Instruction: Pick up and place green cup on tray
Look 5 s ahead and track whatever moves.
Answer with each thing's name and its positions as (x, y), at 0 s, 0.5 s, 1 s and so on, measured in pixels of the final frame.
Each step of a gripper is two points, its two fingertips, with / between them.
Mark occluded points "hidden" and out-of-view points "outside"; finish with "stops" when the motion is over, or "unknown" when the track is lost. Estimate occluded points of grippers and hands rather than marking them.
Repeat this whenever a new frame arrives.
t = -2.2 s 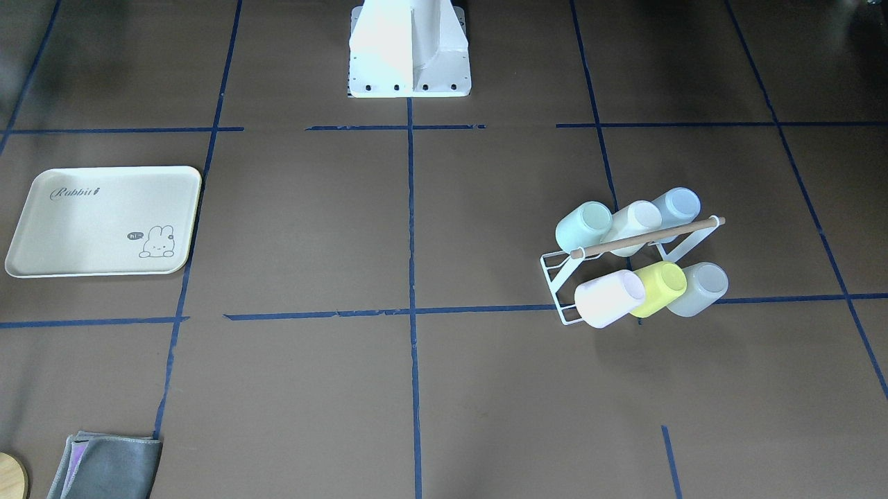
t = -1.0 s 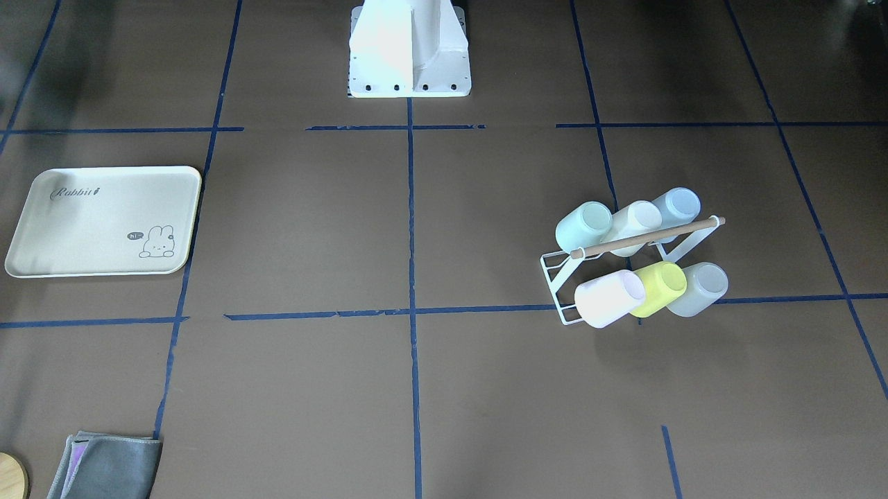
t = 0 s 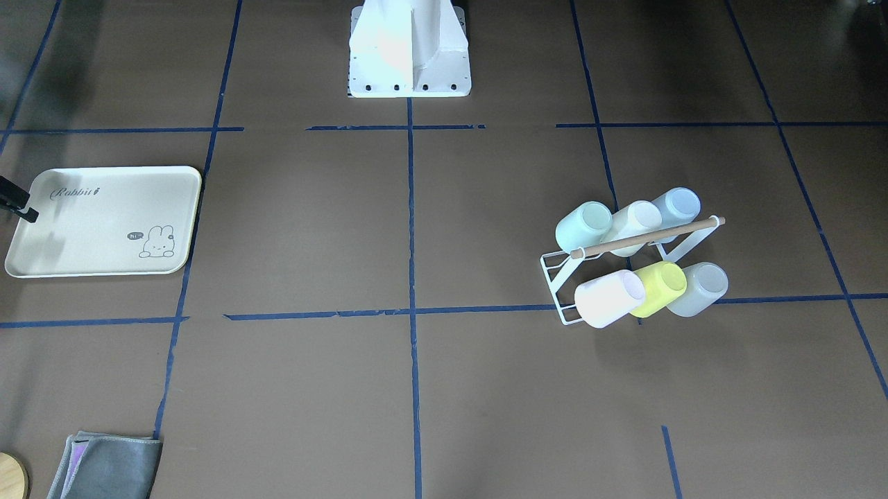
white rabbit tray: (105, 220) (107, 220) (108, 220) (120, 220) (173, 220) (226, 219) (321, 227) (370, 225) (404, 222) stops
robot's right gripper: (49, 218)/(13, 221) (51, 219)/(26, 221) (43, 220)/(39, 221) (48, 219)/(46, 219) (70, 217)/(68, 217) (145, 228)/(143, 228) (243, 235)/(242, 235) (303, 235)/(301, 235) (329, 226)/(328, 226) (336, 224)/(322, 226) (292, 233)/(243, 236)

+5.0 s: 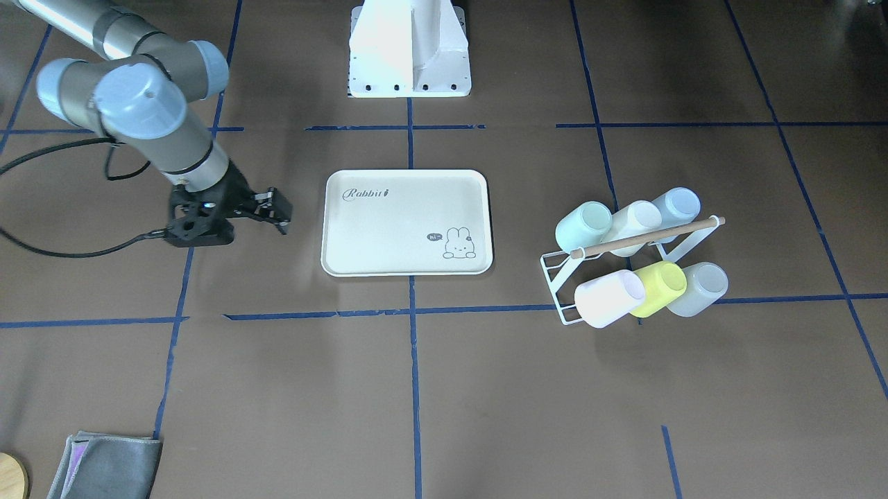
robot's left gripper: outside outside outside outside outside (859, 249)/(794, 209) (737, 249)/(686, 203) (667, 233)/(643, 195) (627, 217)/(636, 183) (608, 206)/(635, 173) (589, 207)/(620, 175)
robot's right gripper: (285, 235)/(236, 237) (132, 236)/(69, 244) outside outside outside stops

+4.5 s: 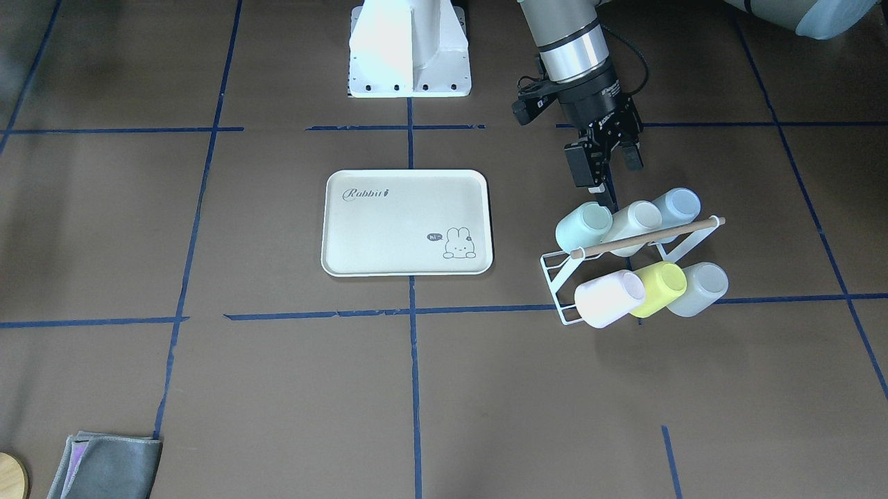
pale green cup: (583, 227) (583, 227) (583, 227) (583, 227) (584, 227) (585, 226) (587, 224) (592, 221) (596, 217) (599, 207) (599, 183)
robot's left gripper: (609, 206)/(636, 173) (589, 206)/(620, 175) (585, 222)/(613, 190) (577, 240)/(605, 208) (579, 251)/(605, 219) (578, 251)/(601, 220) (578, 252)/(599, 221) (582, 252)/(598, 229) (585, 248)/(600, 226) (593, 224)/(609, 202) (611, 196)/(622, 176)

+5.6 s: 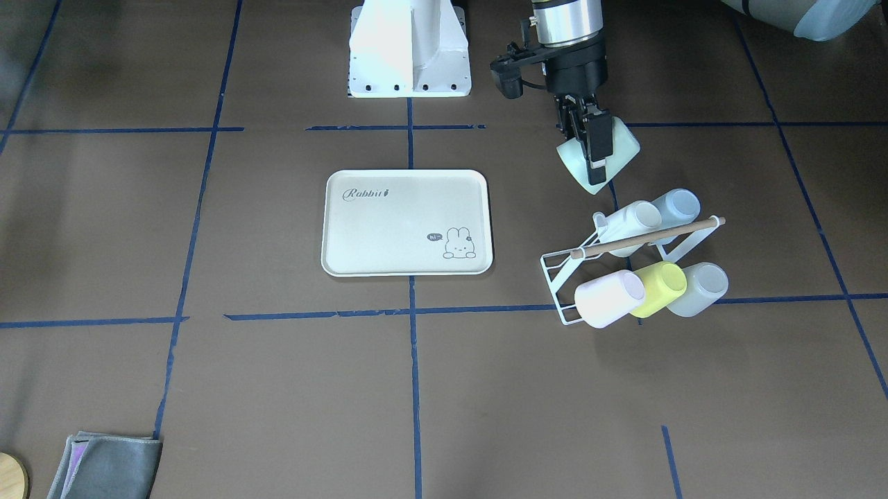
pale green cup: (598, 154) (550, 151) (501, 148) (466, 166) (434, 192) (410, 211) (408, 211) (405, 214) (403, 221) (407, 217) (413, 212)
robot's left gripper: (596, 185)/(581, 168) (555, 175)/(526, 160) (503, 174)/(467, 156) (458, 205)/(427, 184) (436, 224)/(408, 202) (416, 232)/(388, 208) (417, 231)/(386, 205) (417, 232)/(388, 205) (418, 234)/(388, 206) (419, 232)/(385, 201) (419, 219)/(384, 185)

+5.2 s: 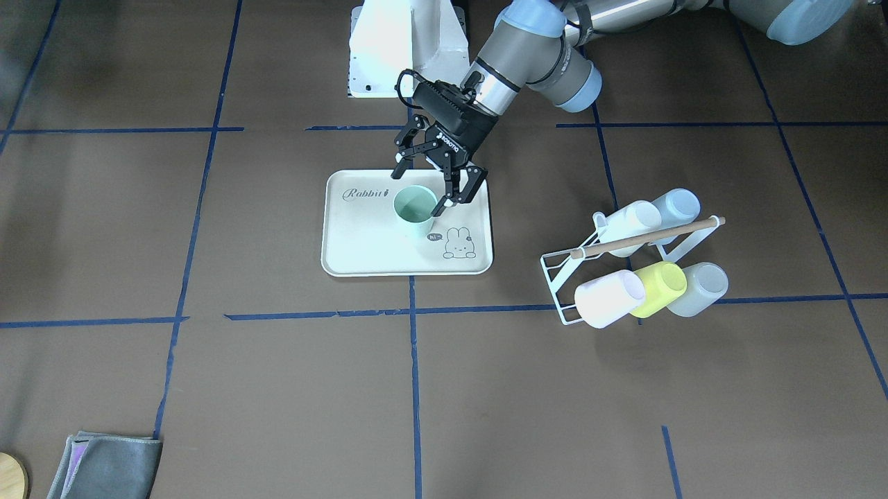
robot's left gripper: (431, 216)/(395, 181) (512, 208)/(472, 173) (626, 200)/(581, 167) (810, 210)/(740, 182) outside/(875, 187) outside/(877, 165) outside/(887, 159) stops

